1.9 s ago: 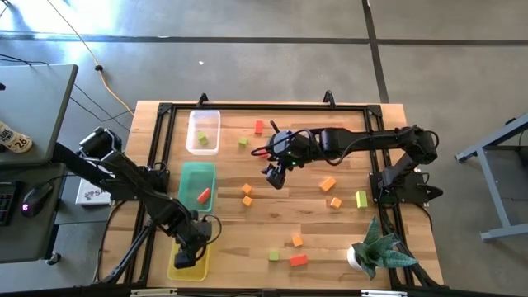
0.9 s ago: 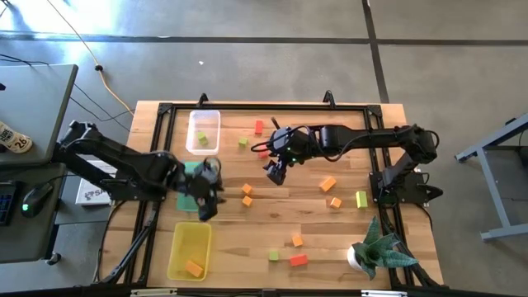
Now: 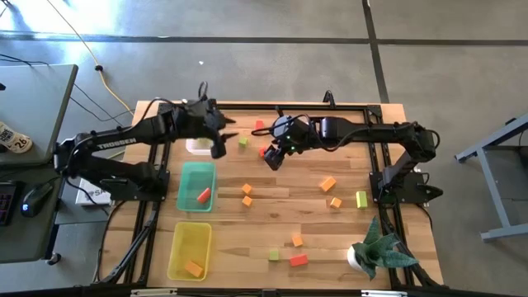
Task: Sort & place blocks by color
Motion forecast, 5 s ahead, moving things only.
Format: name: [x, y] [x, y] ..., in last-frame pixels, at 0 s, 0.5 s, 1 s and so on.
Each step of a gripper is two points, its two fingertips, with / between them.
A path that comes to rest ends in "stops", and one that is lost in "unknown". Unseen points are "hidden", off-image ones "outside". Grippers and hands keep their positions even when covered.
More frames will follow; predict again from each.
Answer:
robot's left gripper: [236, 122]/[239, 132] [239, 106]/[242, 116] [244, 122]/[246, 129] [242, 130]/[248, 135] [241, 134]/[248, 137] [240, 140]/[247, 144] [242, 140]/[246, 143] [242, 141]/[245, 144] [232, 128]/[235, 132] [207, 121]/[211, 124] [203, 122]/[207, 126]
robot's right gripper: [265, 152]/[272, 143] [266, 143]/[274, 135] stops

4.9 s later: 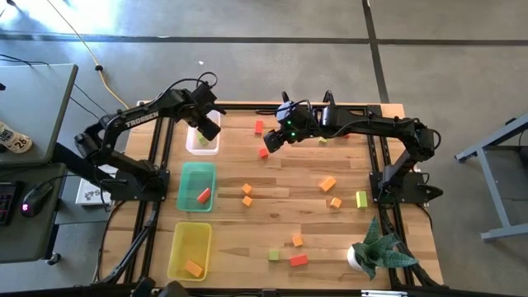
red cube: [263, 153] [263, 153] [263, 153] hidden [263, 153] hidden hidden hidden [249, 149] [249, 153] [249, 146]
robot's left gripper: [202, 123]/[206, 126] [206, 121]/[210, 125] [205, 120]/[211, 126] [207, 113]/[214, 120] [210, 117]/[216, 124] [212, 119]/[217, 125] [212, 119]/[217, 125] [221, 128]/[224, 134] [230, 139]/[230, 146] [241, 150]/[239, 157] [247, 153]/[245, 160]
robot's right gripper: [266, 139]/[276, 134] [278, 152]/[289, 148] [273, 158]/[284, 154] [261, 144]/[271, 139] [259, 148]/[269, 144] [259, 154]/[269, 150] [260, 157]/[264, 155] [253, 159]/[257, 156] [249, 152]/[251, 149] [250, 156]/[251, 153] [249, 151]/[250, 147]

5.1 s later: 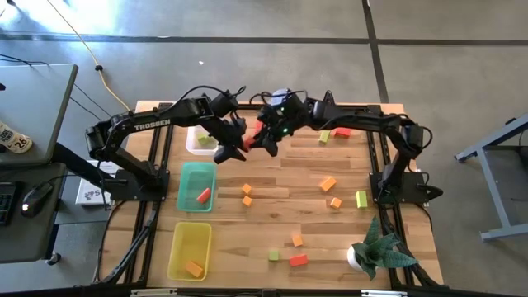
red cube: [249, 144] [250, 143] [251, 142] [249, 144] [236, 152] [216, 163] hidden hidden hidden [191, 179] [191, 179]
robot's left gripper: [248, 152]/[245, 160] [256, 147]/[254, 154] [256, 147]/[255, 151] [256, 148]/[255, 152] [239, 160]/[238, 163] [209, 166]/[209, 171] [194, 176]/[194, 181] [198, 176]/[199, 182] [199, 171]/[199, 181] [220, 162]/[218, 173] [244, 159]/[239, 169]
robot's right gripper: [250, 147]/[251, 143] [251, 146]/[252, 143] [252, 147]/[253, 144] [251, 147]/[253, 142] [253, 148]/[255, 140] [255, 150]/[257, 141] [257, 149]/[260, 140] [262, 148]/[268, 140] [267, 155]/[273, 147] stops

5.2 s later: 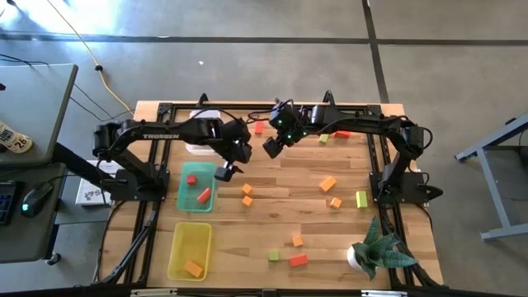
robot's left gripper: [249, 162]/[243, 173] [250, 175]/[244, 184] [249, 187]/[243, 196] [250, 188]/[246, 193] [236, 186]/[234, 191] [215, 190]/[214, 196] [195, 217]/[194, 224] [184, 233]/[183, 240] [185, 239]/[185, 248] [186, 236]/[186, 249] [203, 213]/[205, 225]
robot's right gripper: [268, 148]/[276, 141] [277, 133]/[288, 130] [278, 133]/[289, 129] [278, 133]/[289, 129] [278, 136]/[289, 131] [278, 140]/[288, 133] stops

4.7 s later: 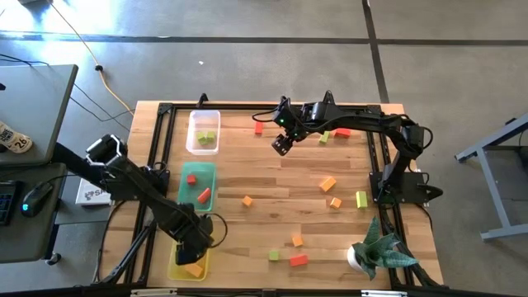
robot's left gripper: [189, 233]/[189, 246] [213, 199]/[216, 212] [229, 163]/[233, 175] [228, 136]/[232, 147] [215, 117]/[219, 129] [204, 108]/[209, 120] stops
robot's right gripper: [281, 142]/[289, 134] [282, 144]/[290, 135] [282, 144]/[290, 136] [269, 130]/[279, 124] [258, 105]/[268, 101] [285, 100]/[295, 96] [311, 106]/[320, 100] [320, 91]/[329, 84] [314, 101]/[323, 94] [287, 100]/[296, 95] [288, 95]/[299, 96]

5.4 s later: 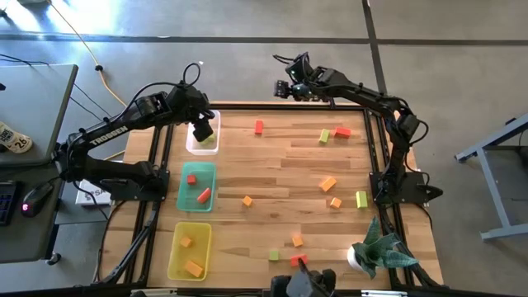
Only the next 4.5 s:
green rectangular block: [324, 136] [324, 136] [324, 136] [324, 136] [324, 136] [323, 135] hidden hidden [258, 126] [254, 131]
robot's left gripper: [203, 106]/[210, 117] [203, 107]/[209, 118] [203, 107]/[209, 118] [203, 106]/[209, 118] [203, 106]/[209, 118] [203, 106]/[209, 118] [203, 107]/[209, 118] [215, 124]/[219, 134] [214, 126]/[221, 131] [218, 128]/[225, 131]
robot's right gripper: [281, 94]/[292, 95] [299, 91]/[310, 97] [304, 100]/[315, 104] [313, 119]/[324, 122] [318, 133]/[329, 137] [320, 138]/[328, 142] [309, 137]/[313, 138] [277, 136]/[281, 135] [260, 132]/[264, 129] [260, 140]/[262, 135]

